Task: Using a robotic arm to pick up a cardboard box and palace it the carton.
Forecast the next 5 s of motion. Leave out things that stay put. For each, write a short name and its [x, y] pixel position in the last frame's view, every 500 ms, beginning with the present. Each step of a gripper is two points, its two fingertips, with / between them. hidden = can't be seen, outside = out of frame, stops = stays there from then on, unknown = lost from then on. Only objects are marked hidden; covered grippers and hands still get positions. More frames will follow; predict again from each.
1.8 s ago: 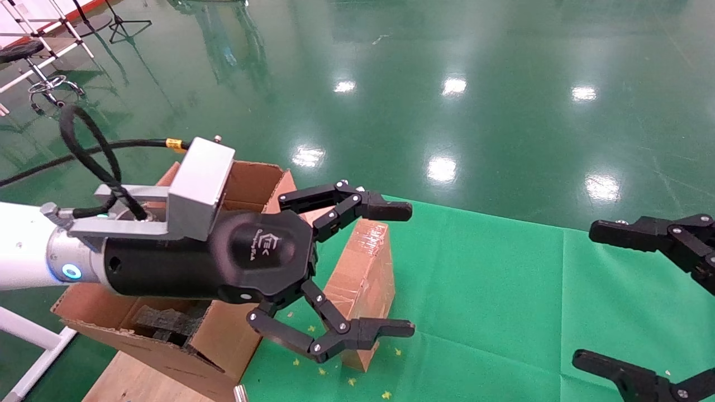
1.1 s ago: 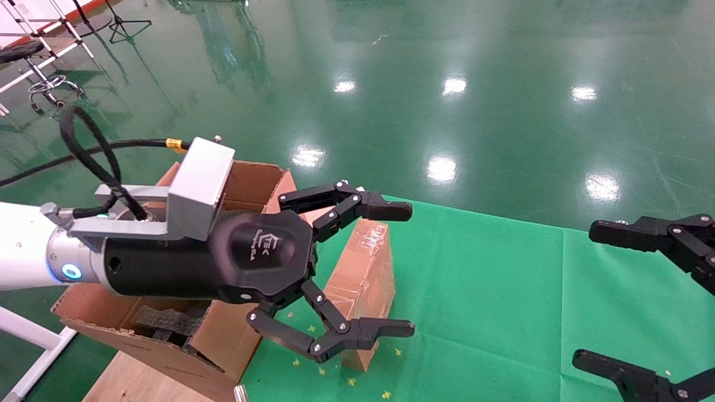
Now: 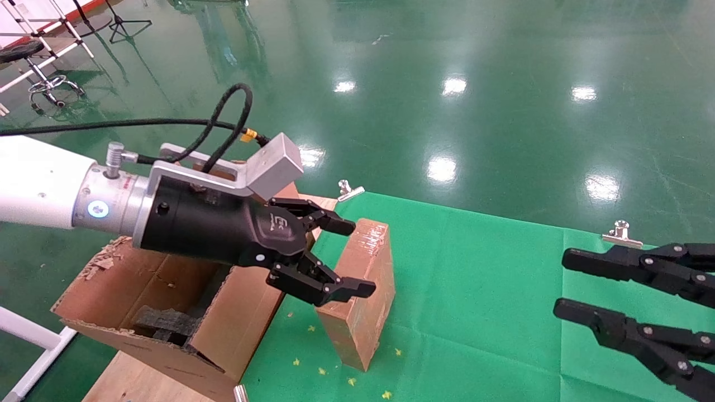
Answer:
small taped cardboard box: [357, 294] [357, 294] [357, 294] [357, 294] [357, 294] [357, 294] [364, 302] [366, 229] [229, 104] [157, 165] [144, 214]
robot's left gripper: [368, 285]/[355, 234] [360, 274]/[337, 240] [372, 292]/[343, 262] [375, 304]/[345, 271] [373, 303]/[344, 272] [372, 301]/[350, 277] [369, 294]/[358, 282] [352, 200]/[346, 196] [221, 81]/[215, 78] [148, 153]/[143, 151] [136, 200]/[131, 198]
robot's right gripper: [671, 351]/[676, 291] [665, 325]/[667, 310] [665, 320]/[666, 314] [665, 320]/[666, 314] [666, 328]/[668, 307] [673, 356]/[679, 288] [693, 388]/[700, 273] [702, 399]/[708, 268] stops

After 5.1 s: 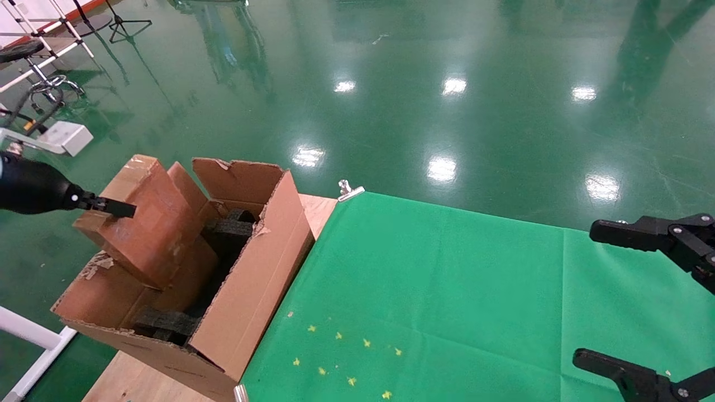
small taped cardboard box: [143, 221] [156, 244] [160, 257] [166, 265] [172, 268] [179, 271] [184, 273] [188, 276] [194, 286] [200, 296] [200, 297]
robot's left gripper: [137, 206]/[132, 204] [146, 229]/[141, 228] [151, 250]/[146, 248] [155, 254]/[150, 253] [168, 263]/[163, 261] [184, 272]/[180, 271] [186, 271]/[181, 269] [190, 262]/[176, 258] [195, 238]/[167, 230] [218, 167]/[186, 169] [239, 132]/[212, 141]

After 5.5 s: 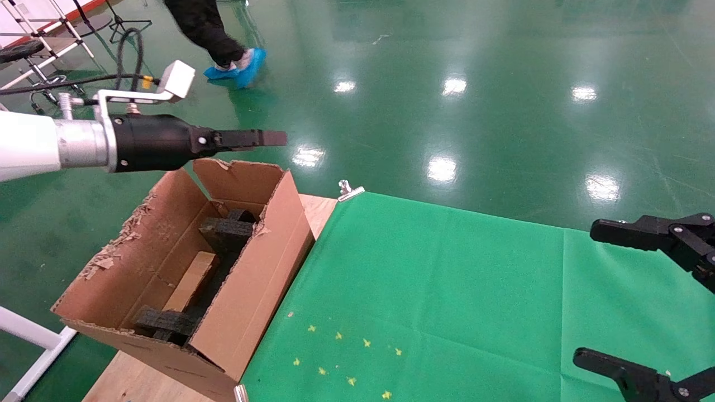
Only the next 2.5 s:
robot's left gripper: [286, 139]/[261, 138] [334, 159]/[312, 142] [374, 201]/[359, 160] [404, 297]/[402, 209] [409, 336]/[411, 230] [408, 324]/[408, 224]

